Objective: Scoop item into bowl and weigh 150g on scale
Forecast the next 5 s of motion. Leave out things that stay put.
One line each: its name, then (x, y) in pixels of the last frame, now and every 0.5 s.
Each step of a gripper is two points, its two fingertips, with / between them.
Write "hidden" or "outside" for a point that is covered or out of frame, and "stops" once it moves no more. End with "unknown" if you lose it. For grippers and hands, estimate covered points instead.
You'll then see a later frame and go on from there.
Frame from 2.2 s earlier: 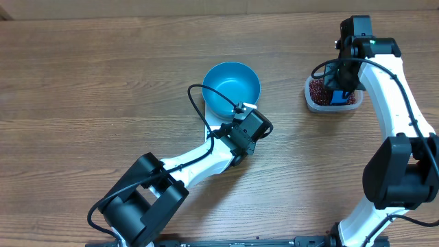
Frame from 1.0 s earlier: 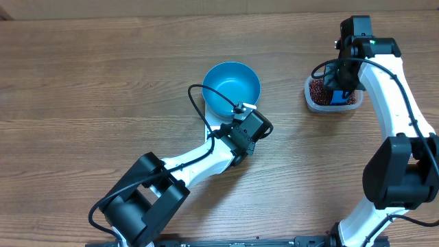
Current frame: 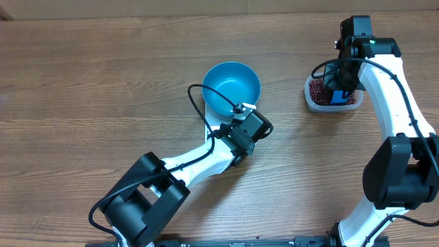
robot's left gripper: (237, 132)/(237, 132) (236, 131)/(236, 131) (236, 131)/(236, 131) (235, 132)/(235, 132) (236, 131)/(236, 131) (238, 126)/(238, 126) (226, 114)/(226, 114) (200, 104)/(200, 104) (217, 131)/(217, 131) (216, 140)/(235, 139) (201, 137)/(234, 141)

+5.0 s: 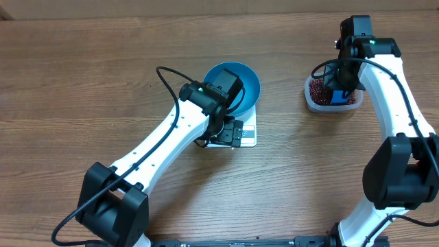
blue scoop: (340, 93) (340, 93) (340, 93) (341, 94) (353, 89) (352, 91) (346, 92) (338, 94) (332, 94) stops
robot's left gripper: (201, 137)/(234, 141) (207, 138)/(240, 147) stops
robot's right gripper: (336, 85)/(336, 85) (336, 85)/(336, 85) (336, 85)/(336, 85) (339, 87)/(339, 87) (349, 82)/(349, 82) (350, 83)/(350, 83) (333, 91)/(333, 91) (320, 97)/(320, 97) (323, 95)/(323, 95) (336, 91)/(336, 91) (337, 95)/(337, 95)

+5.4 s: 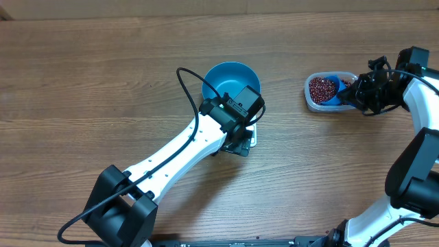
blue scoop: (333, 92) (334, 91) (345, 90) (346, 86) (348, 69) (350, 61) (309, 50) (272, 26) (262, 21) (260, 34) (259, 32)
robot's right gripper: (338, 97)/(339, 97) (339, 95)/(339, 95) (354, 94)/(354, 94) (357, 91)/(357, 91) (361, 78)/(361, 78) (361, 72)/(361, 72) (321, 59)/(321, 59) (287, 36)/(287, 36) (276, 32)/(276, 32) (275, 41)/(275, 41) (275, 39)/(275, 39)

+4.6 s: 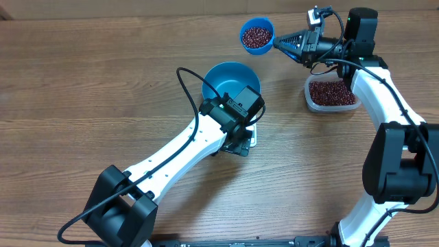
blue scoop: (260, 37) (259, 30) (263, 28) (264, 28) (264, 32) (261, 50) (251, 56) (242, 61) (239, 64) (236, 67) (235, 69)
robot's right gripper: (275, 43)/(275, 43) (274, 38)/(274, 38) (275, 37)/(275, 37) (275, 42)/(275, 42) (277, 38)/(277, 38) (270, 57)/(270, 57) (263, 60)/(263, 60) (247, 69)/(247, 69) (246, 69)/(246, 69) (247, 77)/(247, 77) (247, 77)/(247, 77)

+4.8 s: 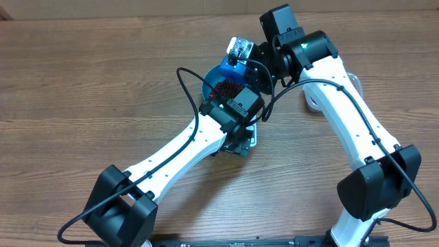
blue scoop: (235, 69) (236, 65) (258, 53) (301, 55) (340, 74) (347, 85) (339, 88) (330, 91) (332, 91) (336, 90) (338, 87)
robot's right gripper: (247, 77)/(247, 77) (247, 73)/(247, 73) (260, 60)/(260, 60) (304, 54)/(304, 54) (349, 73)/(349, 73) (343, 91)/(343, 91) (333, 94)/(333, 94) (325, 95)/(325, 95) (326, 91)/(326, 91) (341, 89)/(341, 89) (347, 88)/(347, 88)

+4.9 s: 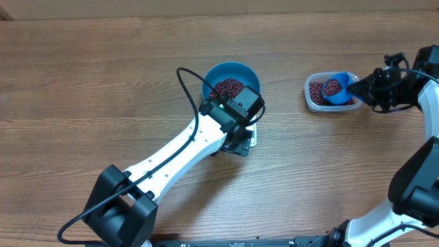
blue scoop: (339, 89) (333, 81) (317, 69) (277, 60) (245, 63) (241, 57) (242, 51) (238, 50) (232, 52) (234, 53) (246, 51)
robot's right gripper: (348, 89)/(348, 89) (345, 86)/(345, 86) (326, 78)/(326, 78) (283, 60)/(283, 60) (253, 71)/(253, 71) (251, 63)/(251, 63) (254, 59)/(254, 59) (248, 62)/(248, 62) (248, 62)/(248, 62) (248, 62)/(248, 62) (252, 61)/(252, 61)

